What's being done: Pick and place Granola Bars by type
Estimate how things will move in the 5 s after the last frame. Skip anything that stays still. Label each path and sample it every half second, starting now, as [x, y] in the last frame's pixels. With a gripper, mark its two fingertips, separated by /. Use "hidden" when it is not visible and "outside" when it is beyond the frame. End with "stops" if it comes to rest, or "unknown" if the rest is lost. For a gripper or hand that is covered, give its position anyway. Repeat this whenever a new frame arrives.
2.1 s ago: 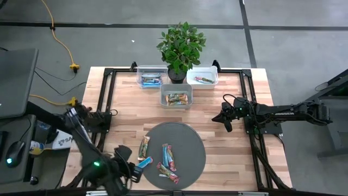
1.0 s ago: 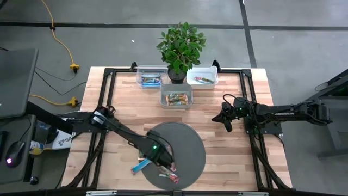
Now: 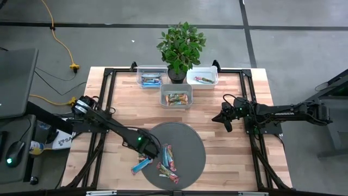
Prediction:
brown granola bar: [144, 148] [144, 148] [143, 148] [143, 148] [143, 149] [144, 148] [149, 144] [162, 137] [171, 127] [172, 104] [165, 76]
robot's left gripper: [138, 145]/[147, 148] [140, 149]/[148, 151] [140, 149]/[147, 151] [140, 149]/[145, 150] [139, 148]/[145, 150] [141, 149]/[144, 150] [143, 144]/[145, 145] [165, 143]/[166, 145] [171, 137]/[171, 140] [172, 108]/[172, 111] [167, 78]/[167, 81]

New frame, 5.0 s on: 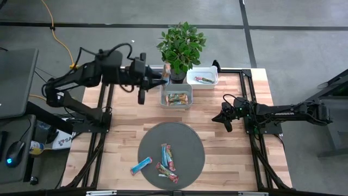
brown granola bar: [165, 76] [175, 83] hidden hidden hidden hidden hidden hidden hidden hidden hidden
grey plastic container: [176, 96] [176, 96] [176, 96] [176, 96] [176, 96] [176, 96] [176, 96] [176, 96] [176, 97] [177, 104] [177, 105]
robot's left gripper: [167, 78]/[167, 81] [176, 82]/[176, 85] [174, 91]/[174, 93] [175, 91]/[175, 93] [173, 90]/[173, 92] [174, 93]/[174, 95] [173, 95]/[173, 98] [174, 95]/[173, 100] [175, 96]/[174, 104] [177, 106]/[177, 113] [177, 101]/[177, 108]

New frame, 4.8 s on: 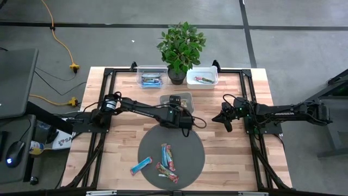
robot's left gripper: [177, 101]/[177, 109] [182, 103]/[183, 112] [183, 125]/[187, 134] [173, 151]/[178, 160] [163, 162]/[171, 167] [163, 163]/[171, 166] [161, 158]/[169, 160] [160, 156]/[168, 158] [159, 157]/[167, 159] [161, 158]/[165, 159] [162, 158]/[164, 159]

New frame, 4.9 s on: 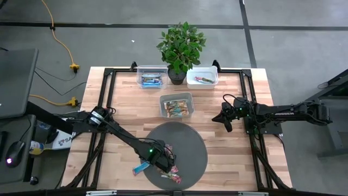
slim blue granola bar: hidden [165, 152] [172, 156] [176, 158] [172, 141] [173, 116] [176, 103] [177, 99] [178, 103] [175, 106] [172, 108]
robot's left gripper: [162, 158]/[164, 159] [162, 154]/[165, 155] [174, 158]/[176, 160] [177, 158]/[177, 161] [172, 137]/[172, 140] [172, 110]/[172, 113] [171, 94]/[171, 97] [174, 102]/[174, 104] [174, 103]/[174, 105] [169, 106]/[170, 108] [169, 106]/[169, 109]

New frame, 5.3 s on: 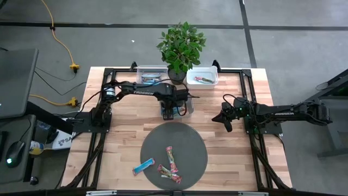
robot's left gripper: [168, 105]/[168, 111] [175, 103]/[174, 110] [163, 100]/[162, 108] [132, 111]/[132, 120] [124, 144]/[124, 152] [133, 161]/[134, 168] [140, 160]/[142, 167] [141, 161]/[144, 170] stops

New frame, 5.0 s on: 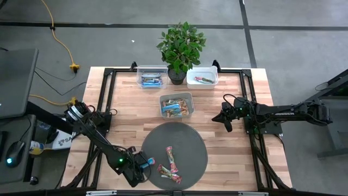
blue granola bar with pink ends: [144, 166] [144, 165] [146, 165] [166, 167] [184, 160] [196, 152] [199, 146] [209, 130] [211, 123] [213, 115] [213, 113]
robot's left gripper: [141, 162]/[143, 169] [141, 164]/[142, 166] [142, 163]/[142, 165] [161, 166]/[161, 169] [182, 160]/[182, 163] [194, 151]/[194, 154] [197, 146]/[197, 149] [208, 131]/[208, 134] [211, 122]/[211, 125] [213, 114]/[213, 117] [213, 113]/[213, 116]
robot's right gripper: [212, 120]/[212, 120] [212, 120]/[212, 120] [212, 120]/[212, 120] [212, 120]/[212, 120] [210, 112]/[210, 112] [212, 108]/[212, 108] [215, 106]/[215, 106] [213, 114]/[213, 114] [221, 115]/[219, 112] [220, 116]/[215, 106] [210, 118]/[205, 107]

